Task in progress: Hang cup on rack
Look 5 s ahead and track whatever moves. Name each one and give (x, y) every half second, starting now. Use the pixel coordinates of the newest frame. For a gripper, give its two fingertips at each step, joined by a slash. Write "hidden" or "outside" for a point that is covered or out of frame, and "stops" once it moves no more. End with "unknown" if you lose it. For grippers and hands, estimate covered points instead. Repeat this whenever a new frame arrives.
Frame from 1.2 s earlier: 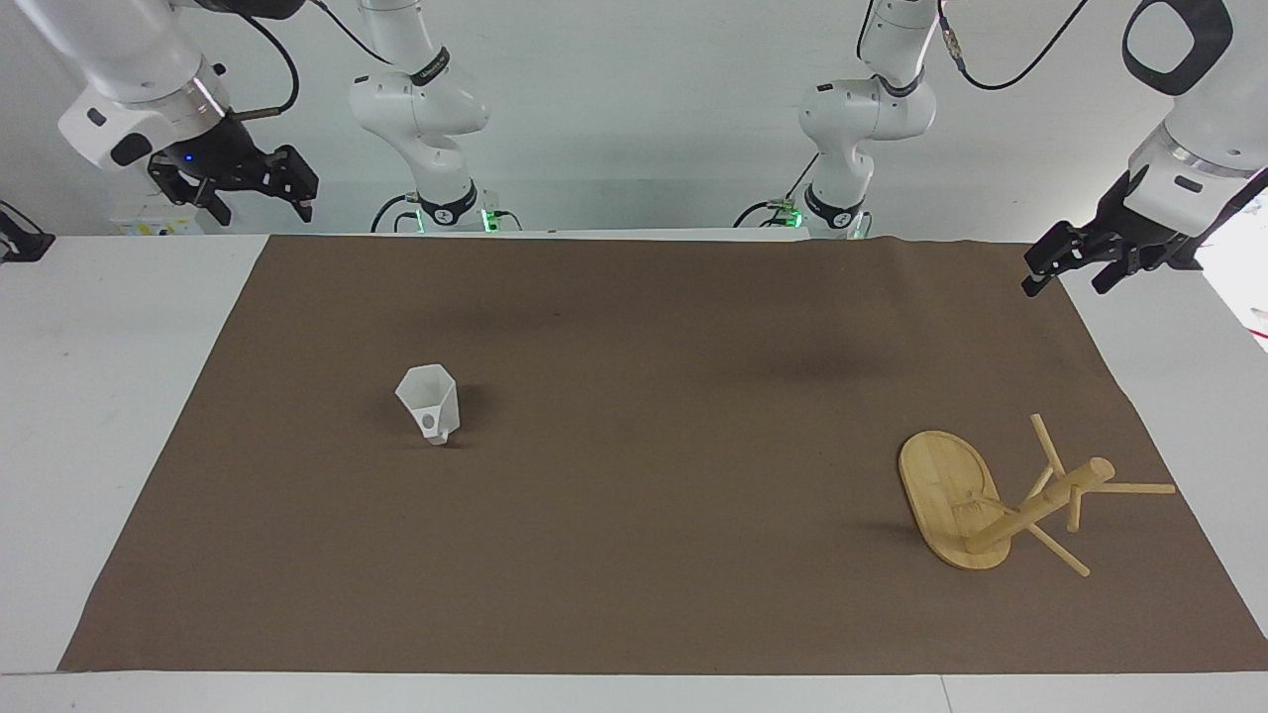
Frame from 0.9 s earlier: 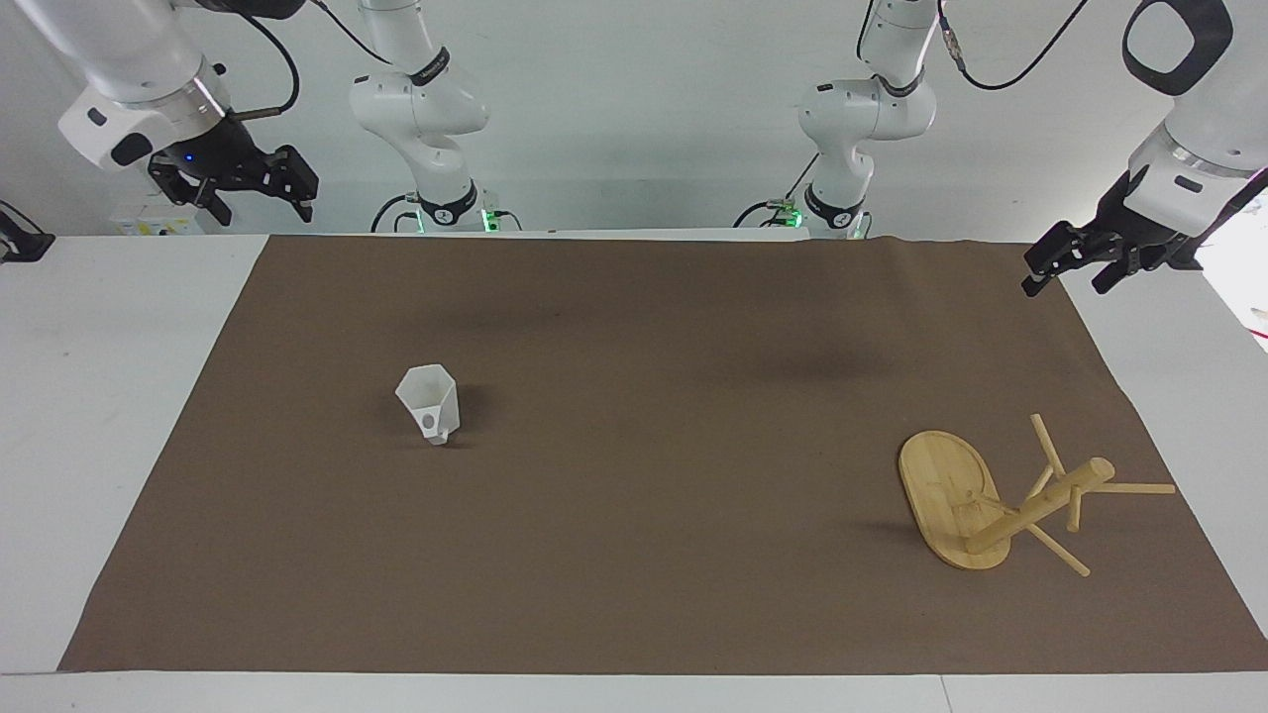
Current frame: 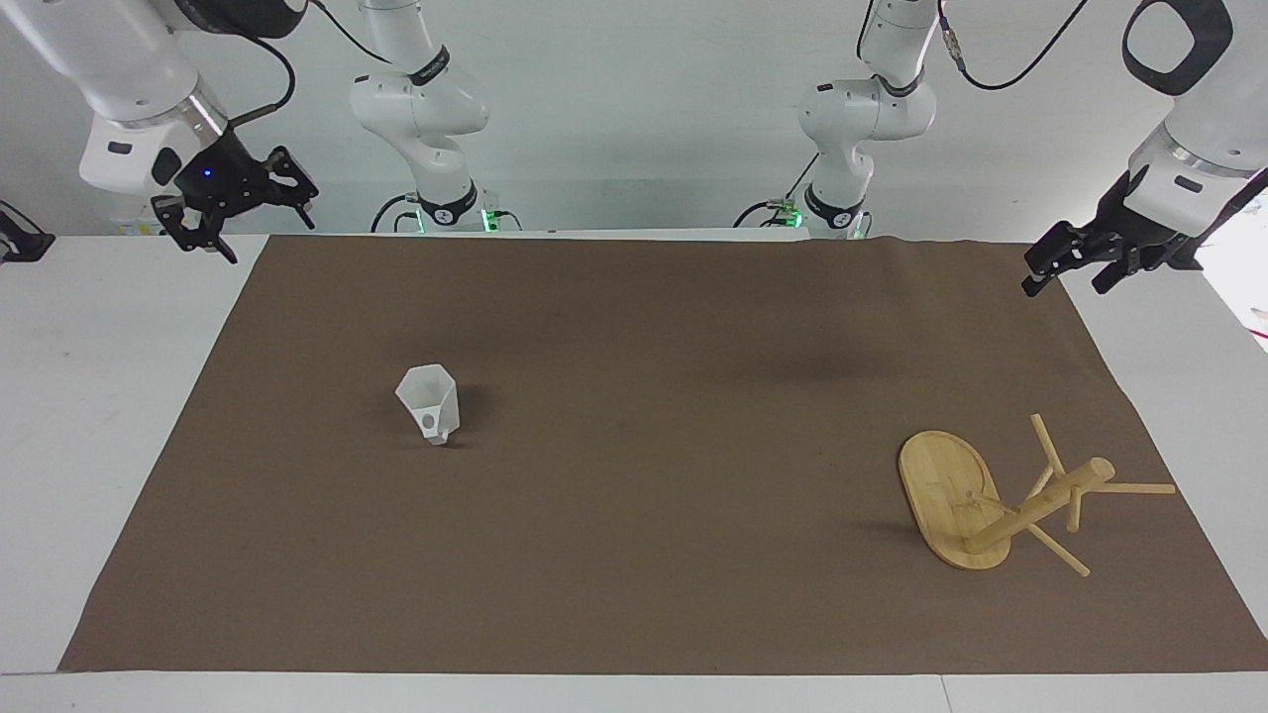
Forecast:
white faceted cup: (428, 404) (428, 404) (428, 404) (428, 404) (428, 404) (428, 404) (428, 404) (436, 400) (522, 398) (653, 384) (729, 366)
robot's left gripper: (1038, 286)/(1105, 281) (1038, 286)/(1105, 281) (1038, 286)/(1105, 281) (1038, 286)/(1105, 281) (1038, 286)/(1105, 281) (1038, 286)/(1105, 281) (1038, 286)/(1105, 281) (1038, 286)/(1105, 281) (1038, 286)/(1105, 281) (1019, 286)/(1086, 280) (806, 316)/(862, 298)
robot's right gripper: (235, 258)/(306, 226) (238, 359)/(272, 302) (318, 415)/(328, 360) (392, 426)/(397, 379) (412, 433)/(416, 386) (426, 435)/(431, 389) (444, 431)/(447, 387) (459, 424)/(460, 389) (530, 427)/(530, 387) (687, 409)/(684, 367) (747, 389)/(747, 348)

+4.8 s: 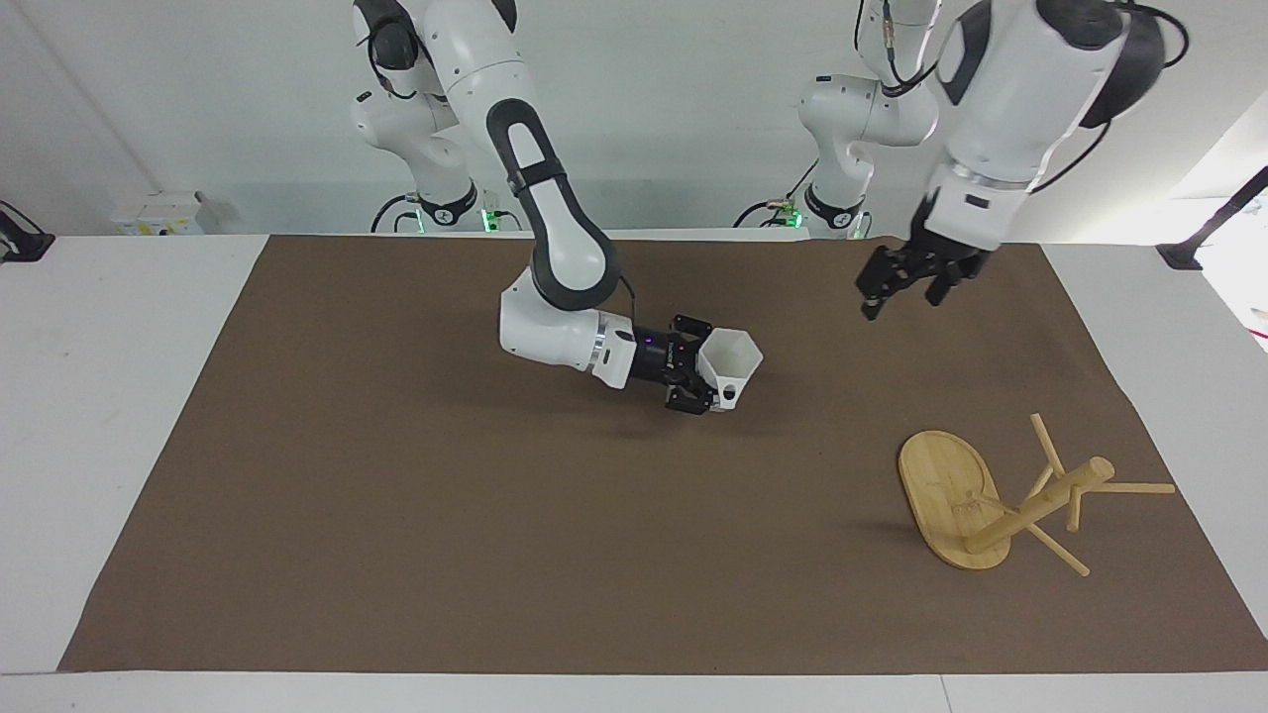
white faceted cup: (727, 366) (733, 364) (733, 364) (734, 368) (735, 376) (780, 440) (867, 479) (925, 474) (933, 493) (947, 503) (969, 512)
robot's left gripper: (872, 314)/(932, 299) (771, 322)/(822, 299) (754, 355)/(797, 330) (758, 354)/(764, 351) (758, 360)/(760, 359) (802, 413)/(803, 412) (877, 460)/(878, 460) (933, 447)/(933, 447) (945, 468)/(946, 468) (952, 476)/(953, 475) (977, 480)/(978, 478)
robot's right gripper: (739, 395)/(739, 354) (743, 393)/(743, 352) (743, 394)/(743, 352) (744, 392)/(744, 351) (726, 408)/(728, 356) (557, 452)/(561, 396) (376, 434)/(390, 375) (292, 340)/(333, 282) (226, 265)/(299, 234) (226, 243)/(302, 233) (229, 226)/(303, 224)

